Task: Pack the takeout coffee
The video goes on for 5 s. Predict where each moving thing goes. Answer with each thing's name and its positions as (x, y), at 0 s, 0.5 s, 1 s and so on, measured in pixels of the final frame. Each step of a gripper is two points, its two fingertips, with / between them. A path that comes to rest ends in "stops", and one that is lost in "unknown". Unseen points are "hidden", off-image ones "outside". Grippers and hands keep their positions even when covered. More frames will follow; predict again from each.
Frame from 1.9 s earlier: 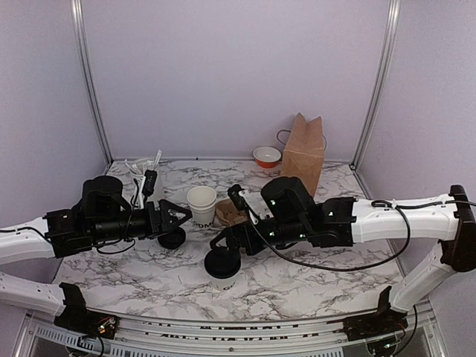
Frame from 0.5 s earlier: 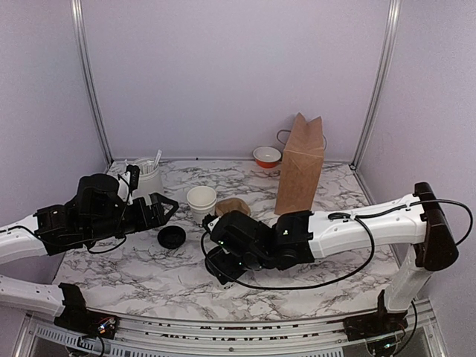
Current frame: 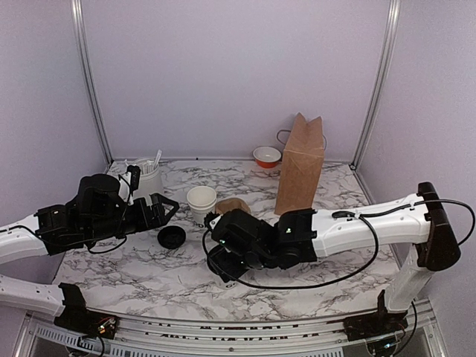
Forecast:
white coffee cup with black lid: (224, 268) (257, 268) (320, 235) (355, 221) stops
robot's left gripper: (153, 214)/(177, 205) (159, 214)/(184, 207) (167, 215)/(192, 208) (167, 215)/(192, 208) (164, 211)/(188, 202) (164, 211)/(187, 202) (179, 235)/(204, 232) (204, 225)/(209, 225) (206, 222)/(210, 222) (201, 206)/(205, 206) (201, 205)/(207, 205)
robot's right gripper: (213, 265)/(234, 249) (251, 261)/(273, 249) (318, 220)/(339, 218) (351, 207)/(371, 209) (346, 206)/(372, 209) (349, 203)/(377, 206) (336, 189)/(360, 190) (335, 186)/(347, 187) (340, 179)/(353, 180) (341, 182)/(354, 183) (335, 186)/(348, 187)

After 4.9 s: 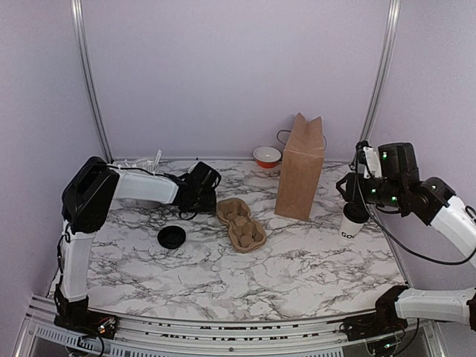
robot's left gripper: (202, 204)/(208, 204) (189, 204)/(207, 202) (172, 207)/(196, 200) (163, 214)/(188, 204) (160, 214)/(185, 205) (158, 217)/(182, 208) (157, 217)/(181, 207) stops
robot's right gripper: (337, 185)/(349, 186) (311, 198)/(332, 197) (273, 226)/(293, 221) (257, 231)/(273, 226) (256, 233)/(267, 230) (253, 232)/(260, 229) (252, 226)/(257, 224) (239, 222)/(251, 218) (232, 222)/(247, 216) (232, 222)/(244, 217) (229, 216)/(242, 211)

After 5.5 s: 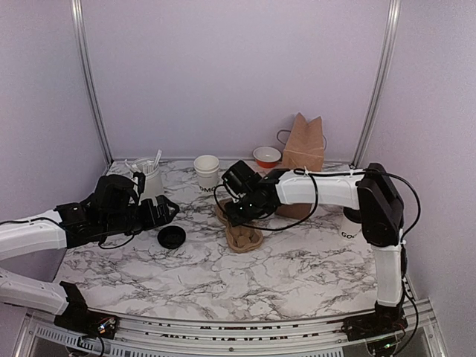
robot's right gripper: (230, 220)/(242, 215) (233, 223)/(242, 220) (235, 223)/(243, 220) (233, 218)/(242, 214) (231, 212)/(243, 208) (230, 234)/(243, 228) (237, 246)/(250, 235) (237, 246)/(245, 238) (237, 243)/(243, 236) (238, 244)/(243, 239) (238, 237)/(238, 236)

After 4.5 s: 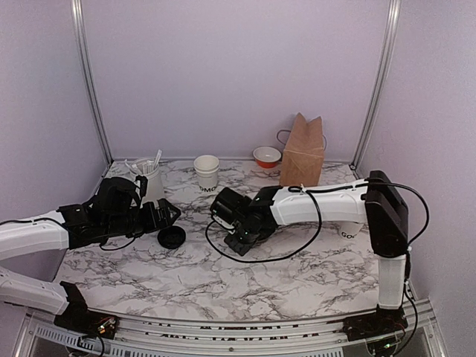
brown cardboard cup carrier: hidden hidden (240, 213) (237, 213) (231, 213) (229, 213) (229, 213) (232, 214) (232, 219) (233, 222) (233, 224)
brown cardboard cup carrier: hidden hidden (240, 214) (237, 214) (231, 215) (229, 215) (229, 215) (232, 215) (232, 221) (233, 224) (233, 225)
robot's left gripper: (155, 221)/(179, 212) (155, 221)/(179, 212) (157, 223)/(181, 213) (178, 235)/(200, 224) (196, 231)/(216, 219) (203, 230)/(222, 217) (205, 231)/(220, 221) (207, 232)/(219, 224) (210, 230)/(220, 223) (209, 221)/(219, 213) (214, 215)/(223, 207)
robot's right gripper: (238, 244)/(243, 239) (238, 237)/(238, 237) (238, 224)/(238, 224) (233, 208)/(233, 208) (228, 218)/(228, 217) (227, 218)/(227, 218) (230, 216)/(230, 216) (234, 213)/(234, 213) (233, 222)/(234, 221) (235, 224)/(235, 224) (236, 225)/(236, 225)

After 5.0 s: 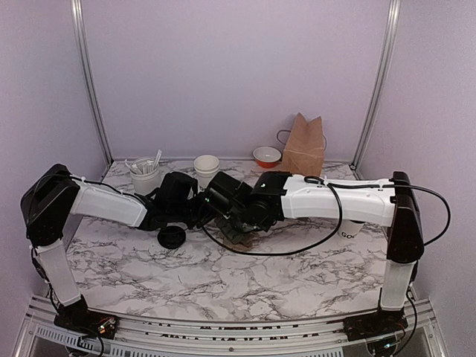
brown cardboard cup carrier: (233, 224) (234, 224) (234, 224) (234, 224) (237, 220) (253, 208) (280, 223) (284, 244) stops
brown cardboard cup carrier: (233, 225) (234, 225) (234, 225) (234, 225) (231, 226) (229, 226) (226, 227) (225, 227) (228, 221) (233, 209) (234, 191)
robot's left gripper: (214, 215)/(223, 207) (215, 217)/(225, 208) (214, 218)/(223, 210) (213, 218)/(222, 210) (212, 221)/(220, 214) (214, 218)/(221, 212) (202, 215)/(212, 209) (206, 255)/(218, 254) (214, 264)/(225, 262) (225, 239)/(235, 237) (232, 218)/(242, 216)
robot's right gripper: (236, 225)/(236, 225) (236, 225)/(237, 225) (237, 225)/(237, 225) (237, 225)/(237, 225) (240, 219)/(240, 219) (251, 208)/(251, 208) (279, 227)/(279, 227) (268, 257)/(281, 247) (270, 226)/(287, 218) (282, 195)/(301, 189) (299, 181)/(318, 178)

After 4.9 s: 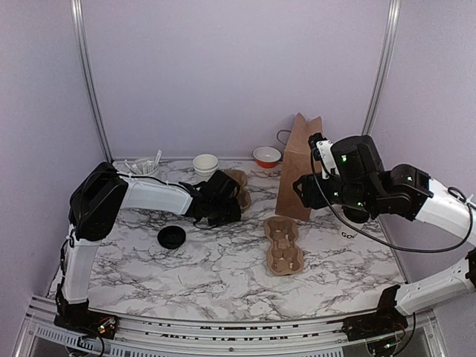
brown paper bag: (300, 168) (300, 168) (300, 168) (300, 168) (300, 168) (309, 169) (320, 155) (317, 131) (289, 134) (259, 155) (250, 164)
robot's left gripper: (230, 218)/(240, 216) (233, 217)/(246, 215) (208, 213)/(223, 213) (180, 210)/(194, 208) (171, 214)/(185, 212) (169, 217)/(184, 215) (169, 219)/(184, 216) (163, 211)/(176, 206) (163, 180)/(170, 165) (171, 147)/(168, 123) (146, 142)/(138, 116)
robot's right gripper: (295, 185)/(315, 181) (330, 150)/(346, 155) (320, 133)/(333, 141) (319, 123)/(331, 130) (318, 118)/(329, 124) (320, 127)/(323, 129) (332, 109)/(332, 109) (330, 85)/(330, 85) (310, 75)/(310, 75) (273, 102)/(273, 102) (261, 110)/(261, 110)

